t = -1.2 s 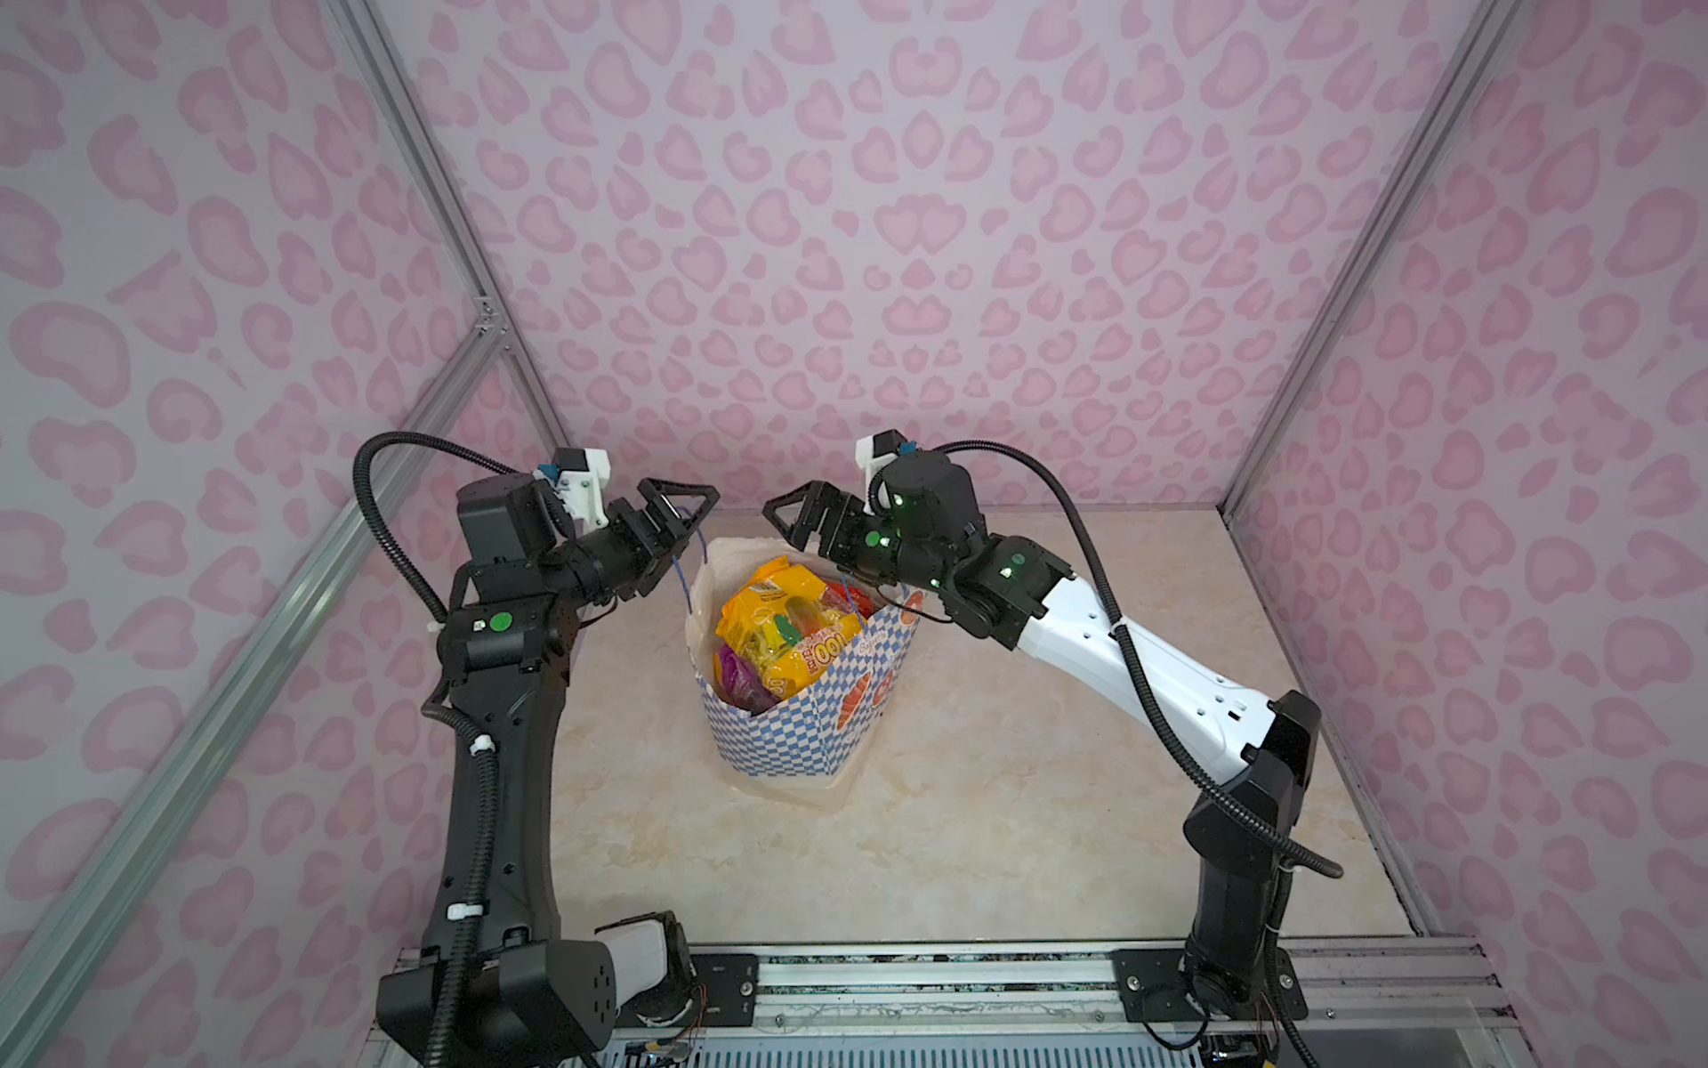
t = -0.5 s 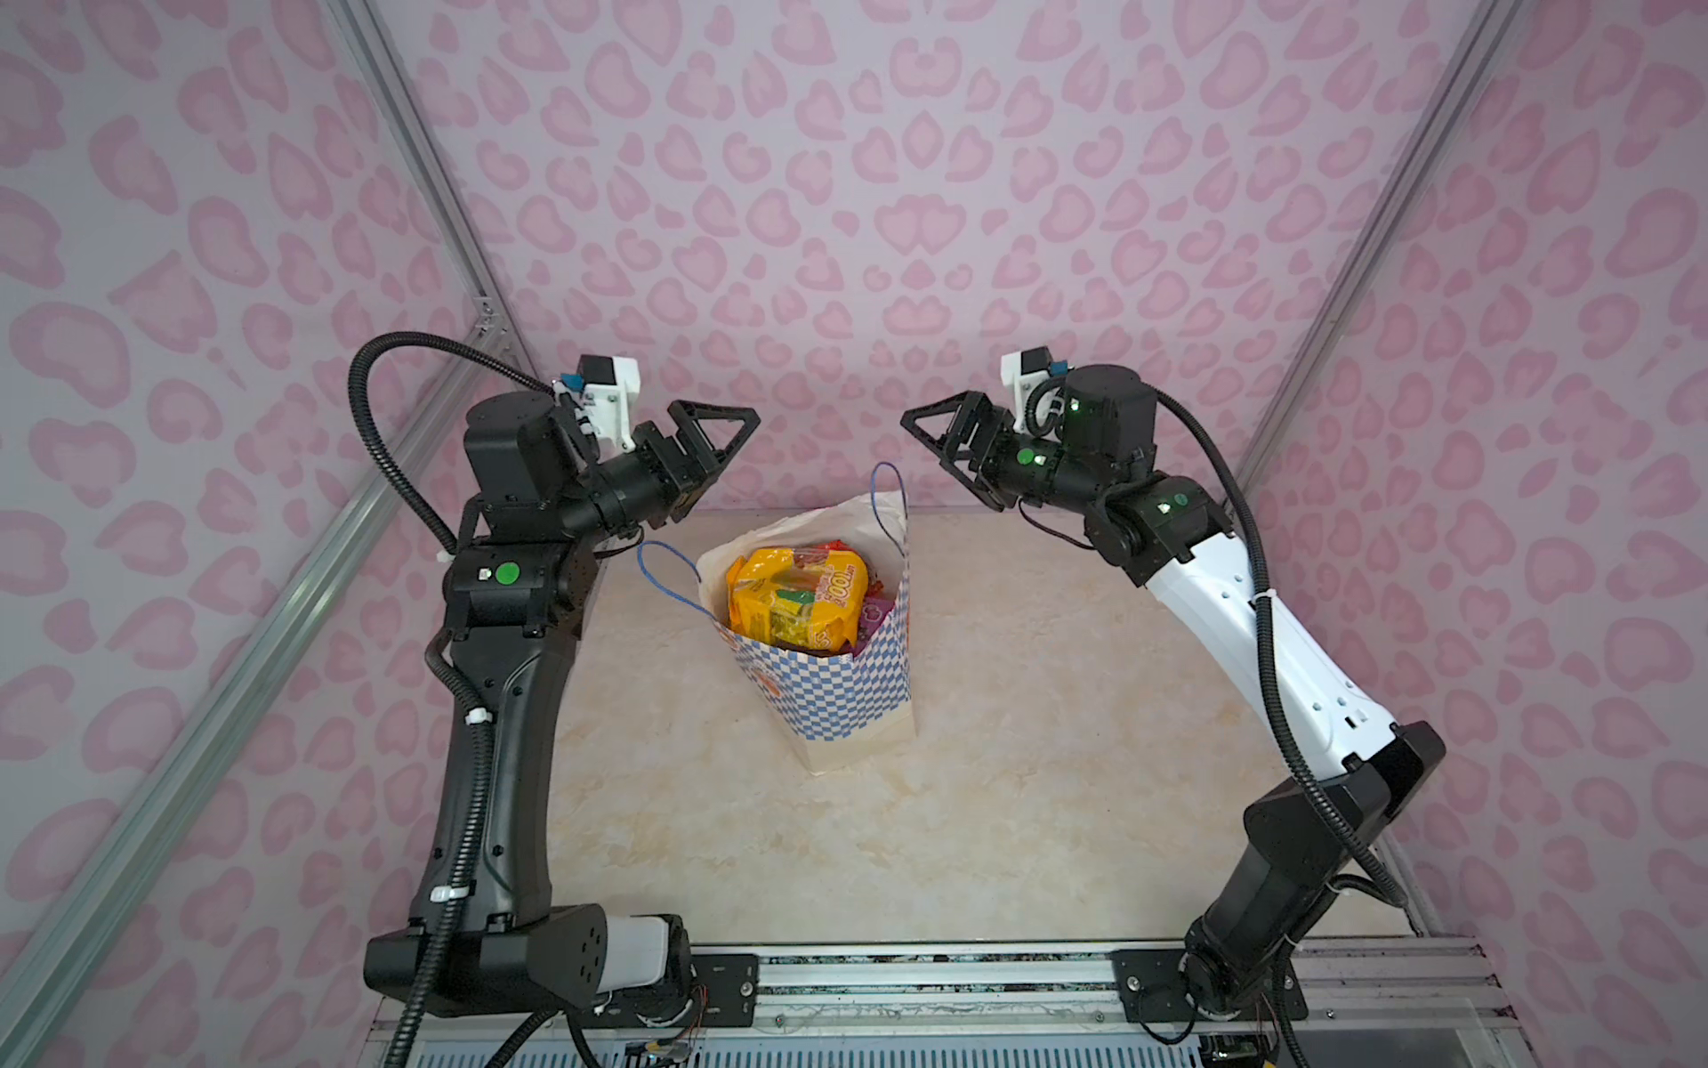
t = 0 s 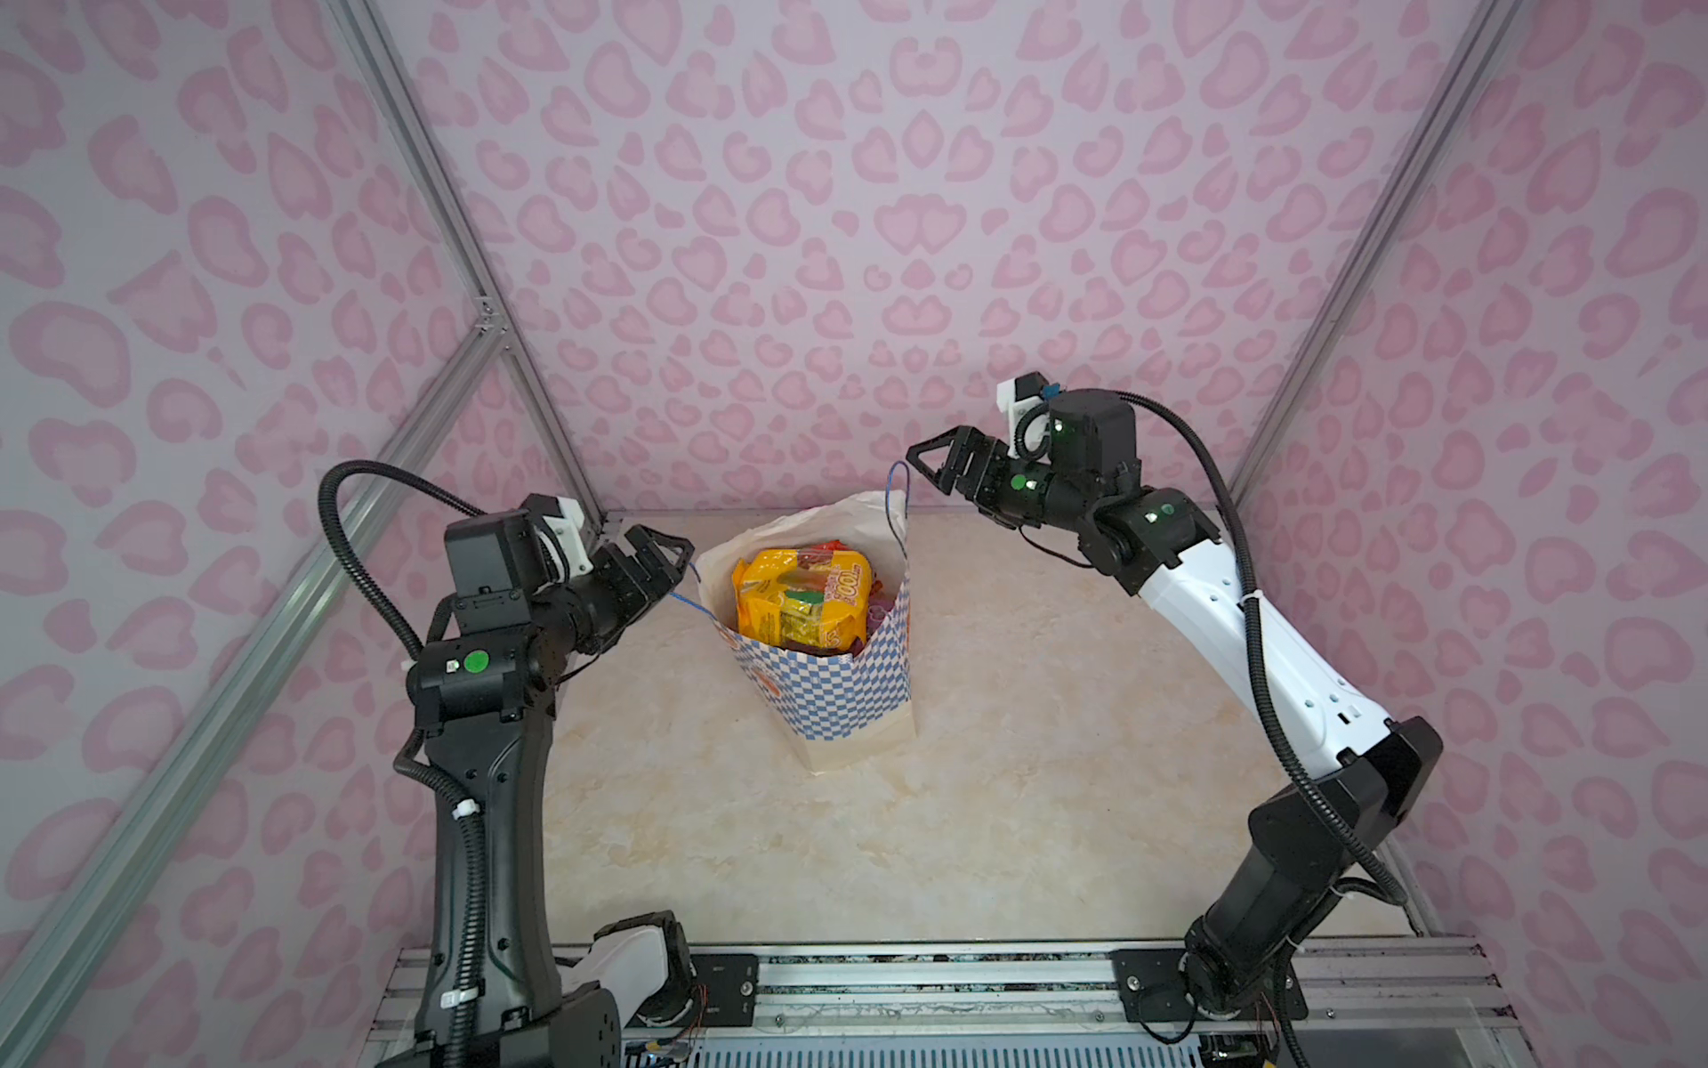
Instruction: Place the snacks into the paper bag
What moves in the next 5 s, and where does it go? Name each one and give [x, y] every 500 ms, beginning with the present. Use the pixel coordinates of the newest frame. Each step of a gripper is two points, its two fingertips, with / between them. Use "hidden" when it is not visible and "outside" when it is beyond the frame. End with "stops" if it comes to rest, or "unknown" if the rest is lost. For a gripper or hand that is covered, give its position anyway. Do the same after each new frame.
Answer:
blue checkered paper bag of snacks: [817, 633] [817, 633] [815, 630] [821, 616] [864, 601] [921, 617] stops
robot's left gripper: [642, 592]/[690, 544] [674, 563]/[706, 516] [684, 532]/[706, 486] [718, 502]/[734, 455] [797, 430]/[816, 385] [822, 494]/[845, 452] [783, 497]/[821, 462] [756, 560]/[809, 536] [634, 623]/[703, 590] [605, 681]/[671, 649] [618, 656]/[686, 634]
robot's right gripper: [908, 454]/[954, 482] [853, 455]/[898, 478] [827, 462]/[869, 492] [827, 431]/[861, 465] [919, 397]/[946, 436] [966, 460]/[995, 494] [1000, 465]/[1044, 496] [1031, 504]/[1091, 529] [1136, 568]/[1216, 585] [1168, 666]/[1241, 688] [1133, 643]/[1203, 655]

